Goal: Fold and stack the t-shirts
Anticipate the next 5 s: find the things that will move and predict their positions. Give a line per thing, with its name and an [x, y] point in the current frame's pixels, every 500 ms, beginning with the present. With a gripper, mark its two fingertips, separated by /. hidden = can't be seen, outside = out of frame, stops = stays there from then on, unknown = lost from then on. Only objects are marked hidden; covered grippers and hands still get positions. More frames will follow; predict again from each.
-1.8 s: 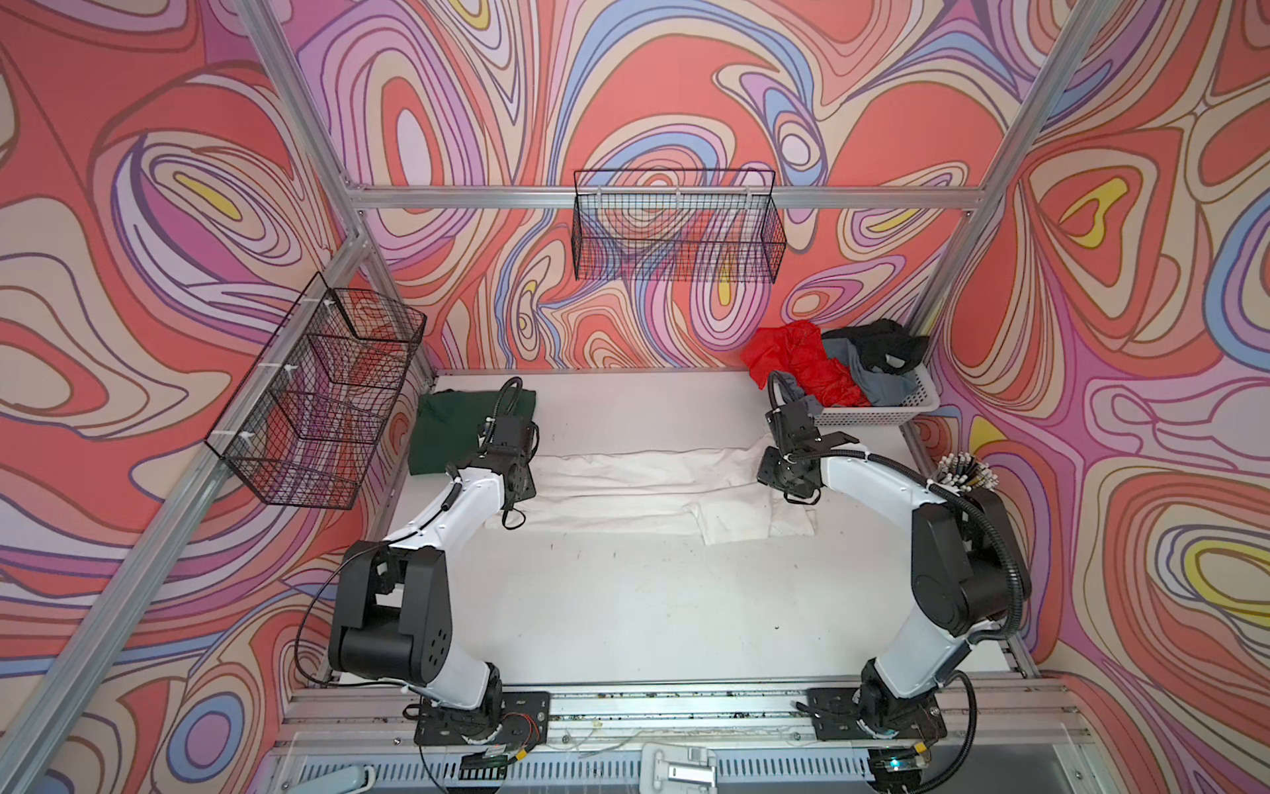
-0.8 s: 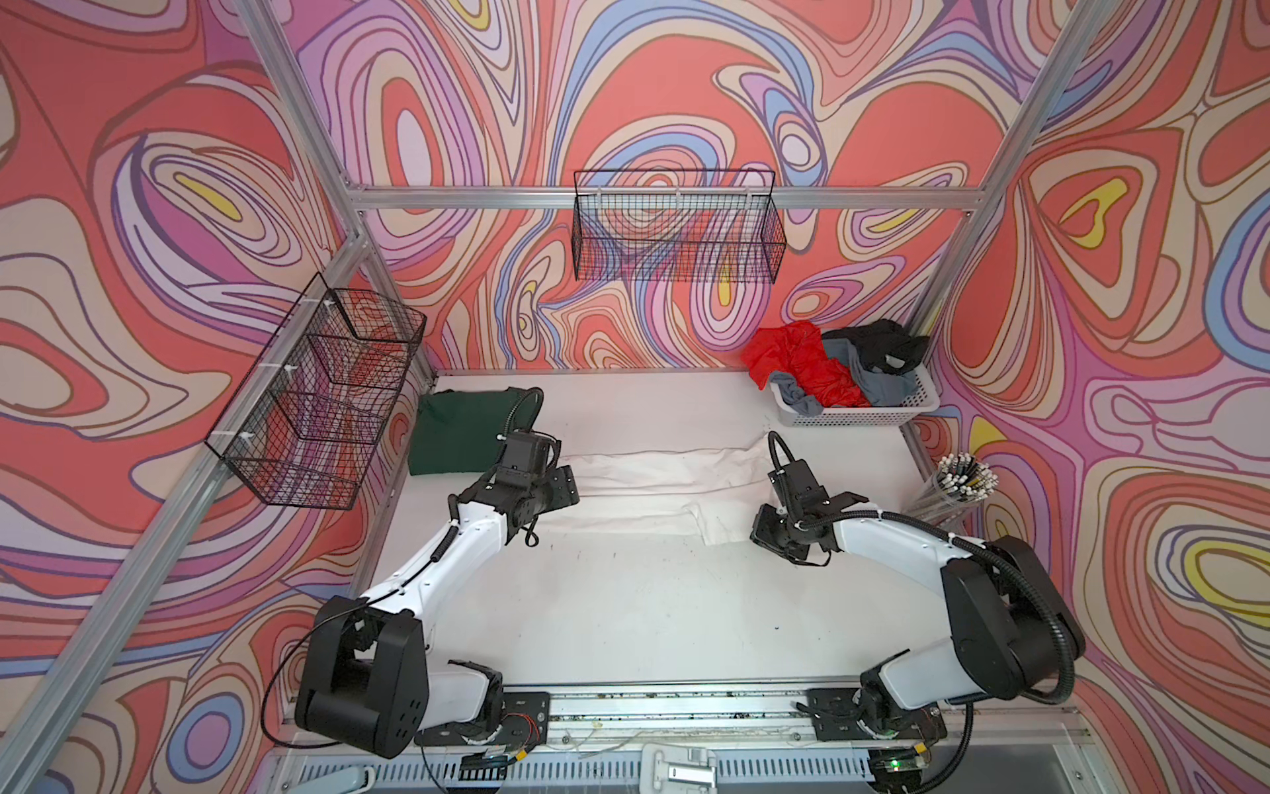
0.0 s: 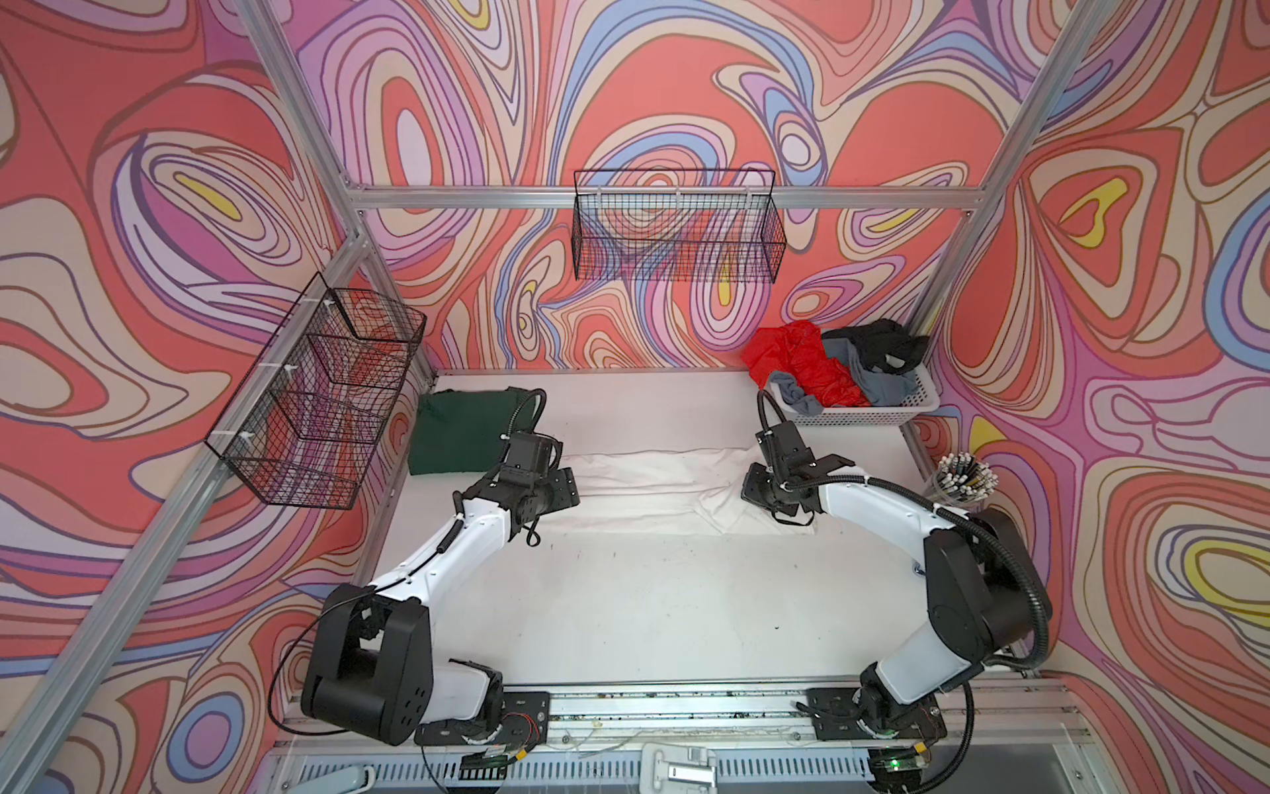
robot's left gripper: [536, 496]/[572, 486] [538, 498]/[574, 489] [540, 498]/[576, 489] [594, 471]/[635, 467] [601, 468]/[648, 465] [592, 468]/[639, 465] stops
robot's right gripper: [753, 495]/[753, 495] [740, 471]/[748, 473] [746, 441]/[774, 449] [765, 482]/[785, 487] [741, 499]/[747, 501] [724, 477]/[730, 479] [720, 456]/[731, 458] [758, 452]/[776, 455] [740, 448]/[763, 449] [716, 463]/[737, 460] [735, 462]/[736, 462]

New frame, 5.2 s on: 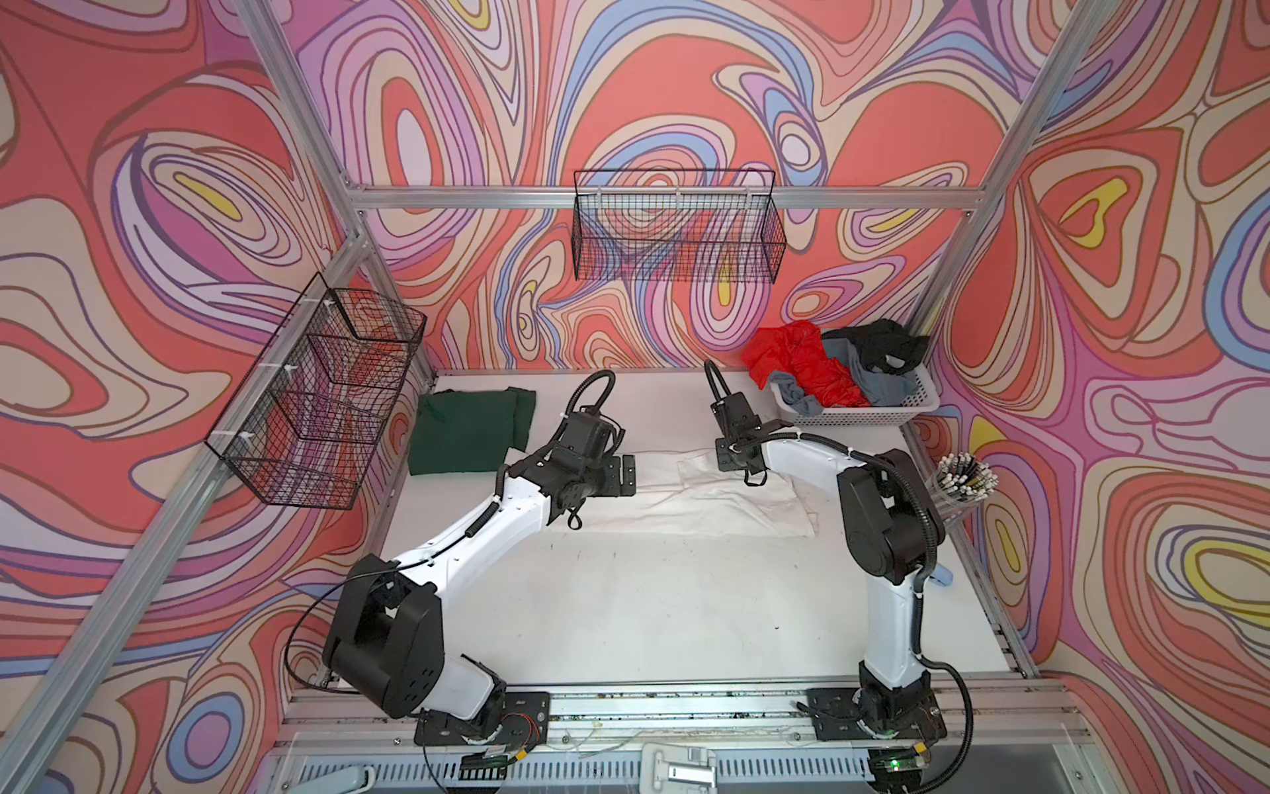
robot's left gripper: [583, 473]/[632, 473] [583, 475]/[632, 475] [583, 476]/[632, 476] [583, 476]/[632, 477] [580, 471]/[629, 475] [571, 482]/[619, 488] [539, 495]/[587, 496] [528, 502]/[574, 500] [532, 477]/[576, 475] [537, 478]/[584, 480] [553, 470]/[598, 473]
robot's right gripper: [738, 455]/[738, 455] [720, 454]/[732, 453] [724, 459]/[730, 458] [743, 449]/[743, 449] [762, 439]/[762, 439] [768, 443]/[768, 443] [774, 442]/[774, 442] [778, 449]/[778, 449] [783, 452]/[783, 452] [779, 435]/[807, 438] [762, 469]/[787, 474]

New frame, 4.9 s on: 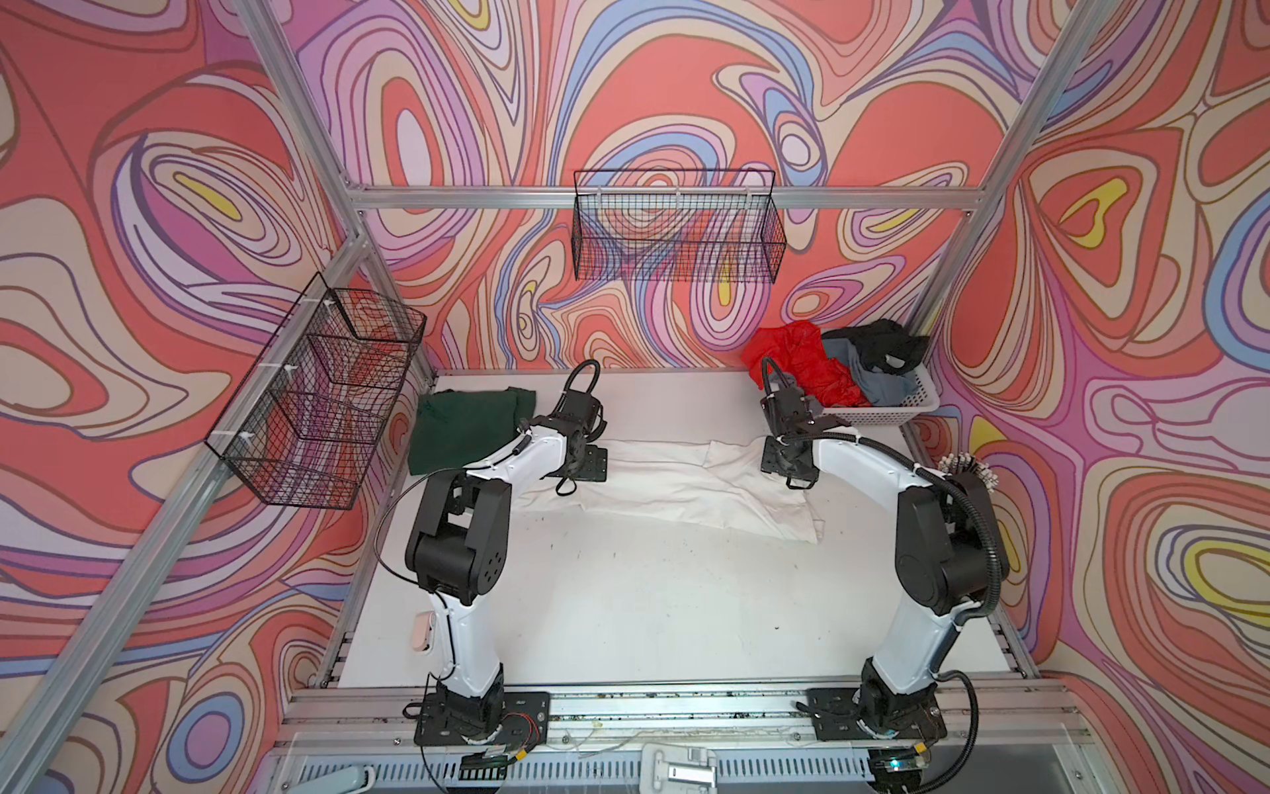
white t-shirt: [671, 482] [671, 484] [650, 497] [631, 509] [627, 526] [627, 526] [629, 519] [631, 506] [644, 505] [662, 499] [677, 494]
robot's left gripper: [551, 469]/[596, 471] [554, 484]/[599, 490] [562, 511]/[607, 519] [588, 565]/[635, 581] [578, 575]/[626, 594] [573, 554]/[622, 568] [576, 558]/[625, 572] [598, 550]/[646, 564] [628, 553]/[669, 566] [672, 546]/[712, 556] [677, 538]/[723, 552]
robot's right gripper: [773, 463]/[799, 468] [744, 478]/[768, 483] [729, 453]/[752, 456] [686, 430]/[709, 428] [694, 428]/[721, 428] [738, 447]/[755, 450] [728, 439]/[741, 441] [706, 412]/[732, 416] [772, 407]/[802, 419] [794, 452]/[827, 465] [782, 499]/[818, 515]

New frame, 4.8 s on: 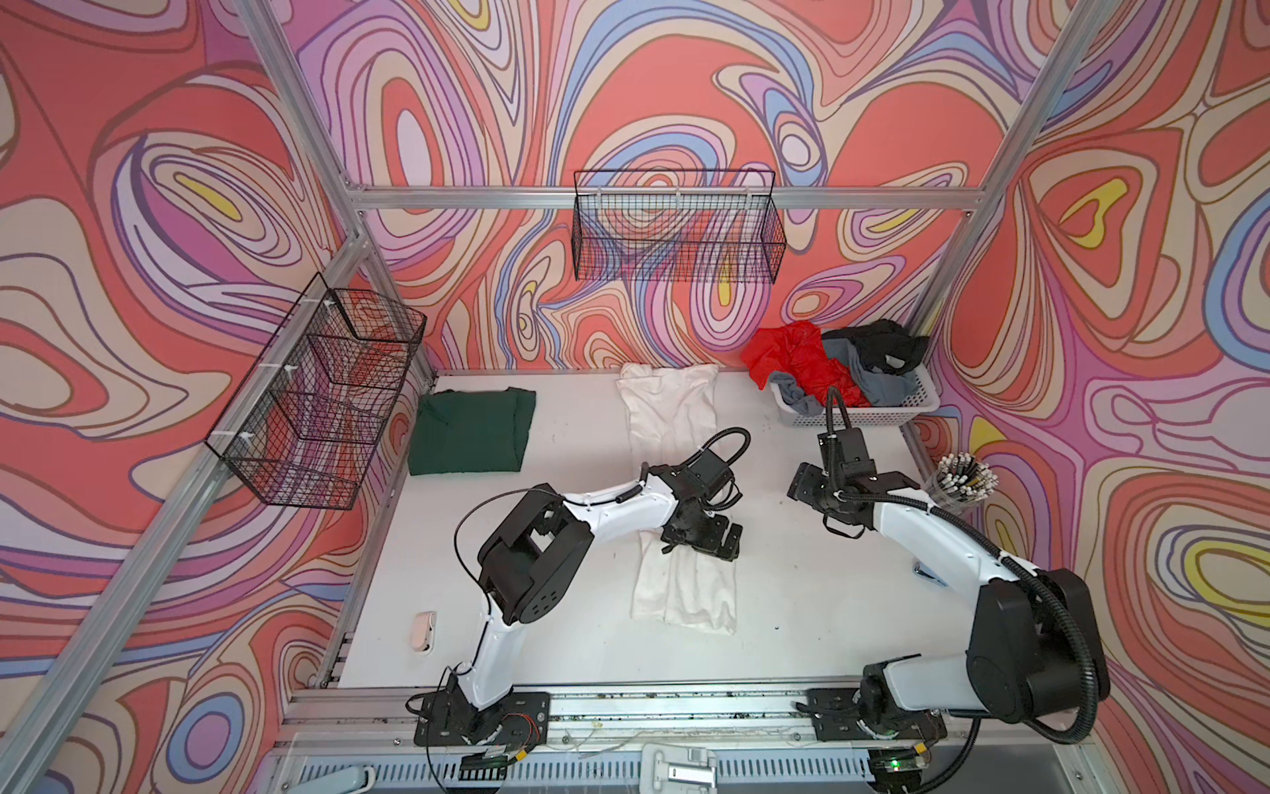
robot's left gripper: [692, 542]/[736, 555] [640, 537]/[688, 550] [598, 575]/[647, 584] [604, 590]/[646, 593] [618, 602]/[654, 604] [632, 604]/[661, 607] [641, 610]/[657, 611] [642, 617]/[643, 617] [637, 620]/[638, 620] [627, 602]/[628, 602] [629, 578]/[630, 578]
robot's right gripper: [793, 485]/[826, 500] [752, 510]/[794, 524] [729, 545]/[771, 559] [723, 572]/[751, 582] [718, 594]/[741, 601] [723, 612]/[739, 616] [730, 619]/[730, 619] [730, 617]/[730, 617] [729, 611]/[729, 611] [724, 587]/[724, 587] [720, 563]/[720, 563]

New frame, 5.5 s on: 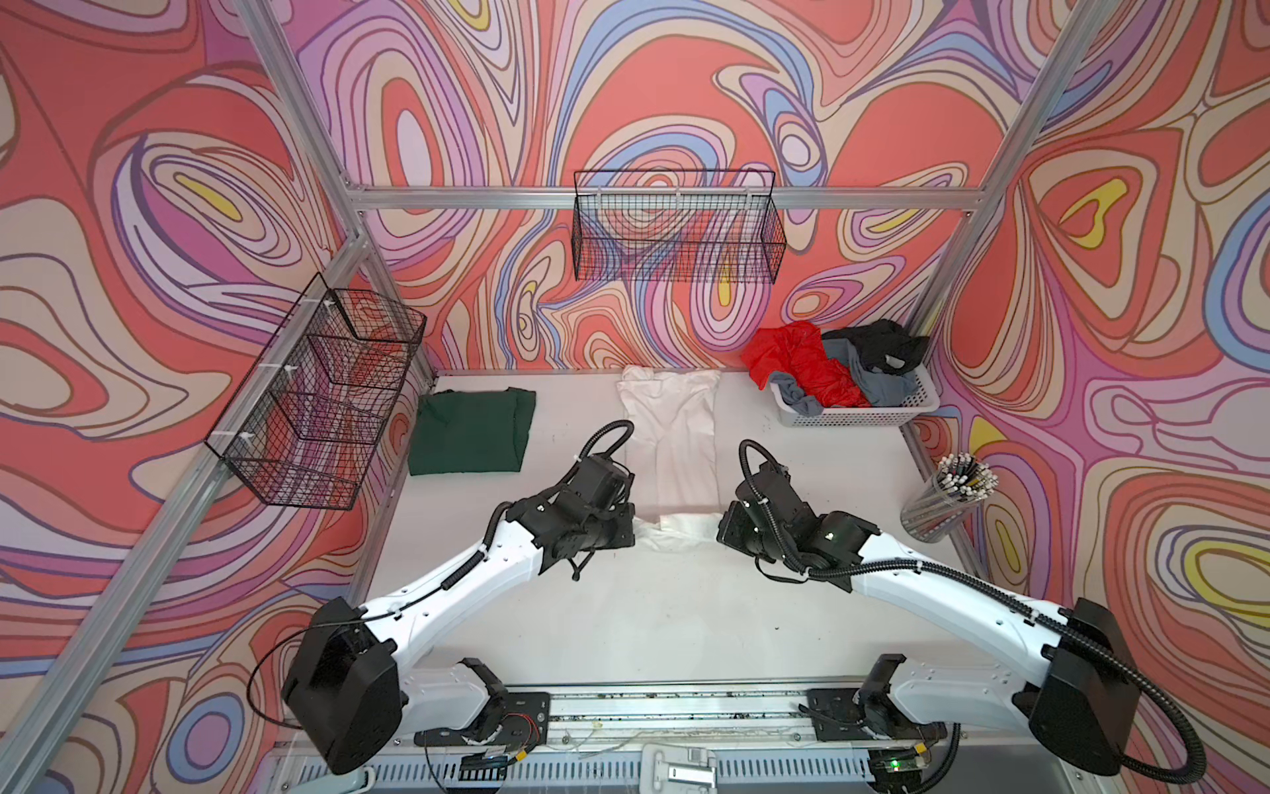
robot's left gripper: [626, 526]/[627, 526] [631, 479]/[632, 479] [635, 458]/[636, 458] [639, 448]/[639, 448] [638, 452]/[639, 452] [615, 456]/[648, 449] [645, 467]/[666, 460] [656, 465]/[676, 459] [654, 435]/[673, 430] [633, 421]/[662, 417] [600, 460]/[641, 452]
robot's right gripper: [722, 524]/[722, 524] [723, 473]/[723, 473] [718, 454]/[718, 454] [712, 455]/[712, 455] [715, 457]/[715, 457] [714, 445]/[732, 453] [707, 463]/[713, 466] [697, 456]/[702, 459] [708, 433]/[713, 436] [711, 427]/[740, 444] [731, 470]/[761, 489]

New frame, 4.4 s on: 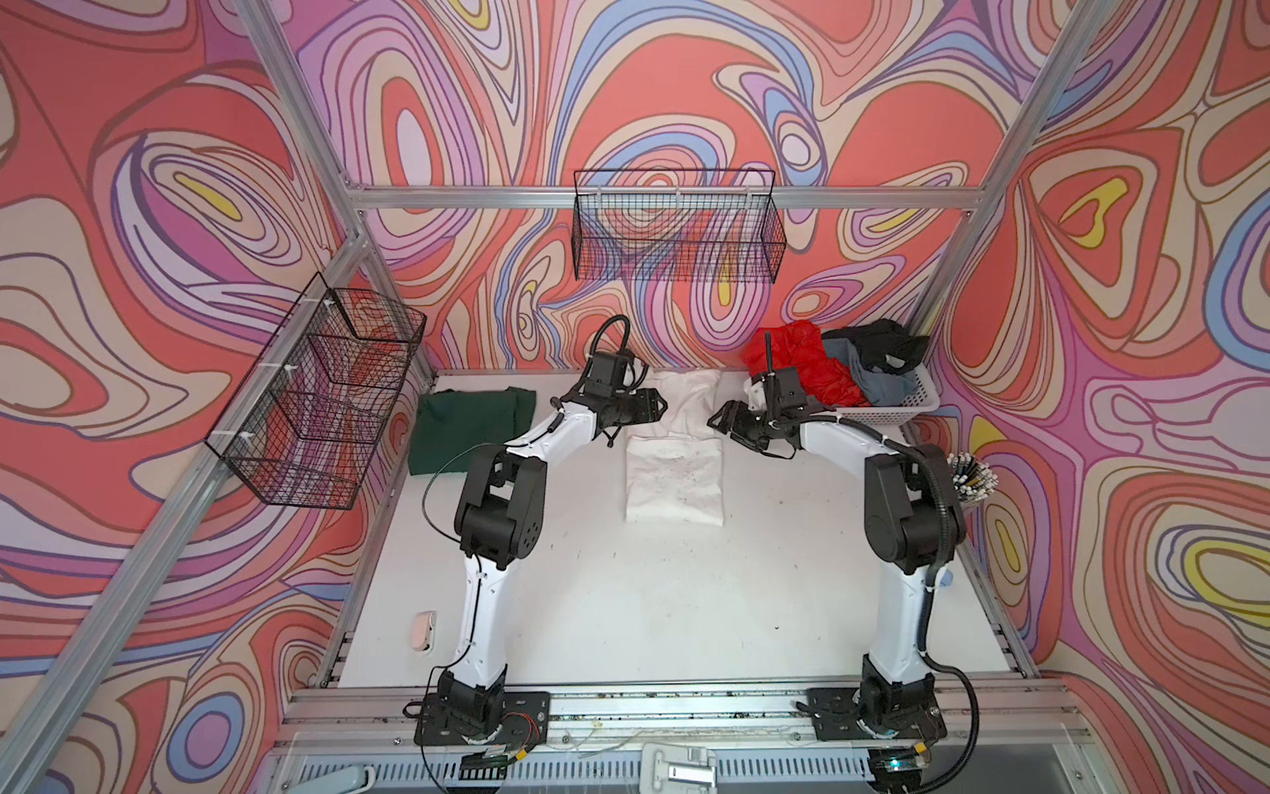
white t-shirt: [675, 447] [675, 447] [675, 447] [675, 447] [675, 447] [675, 447] [675, 447] [674, 448] [673, 451] [669, 459] [658, 482]
robot's left gripper: [643, 409]/[667, 406] [605, 447]/[646, 441] [586, 501]/[626, 490] [602, 522]/[631, 511] [620, 521]/[641, 512] [627, 516]/[642, 509] [637, 512]/[643, 509] [641, 511]/[642, 511] [645, 517]/[646, 517] [646, 512]/[646, 512] [629, 548]/[630, 548]
robot's right gripper: [709, 423]/[730, 435] [731, 455]/[761, 473] [713, 501]/[744, 520] [711, 519]/[736, 537] [702, 518]/[719, 533] [696, 515]/[709, 526] [697, 518]/[705, 525] [705, 523]/[705, 523] [714, 526]/[714, 526] [714, 520]/[714, 520] [706, 549]/[706, 549]

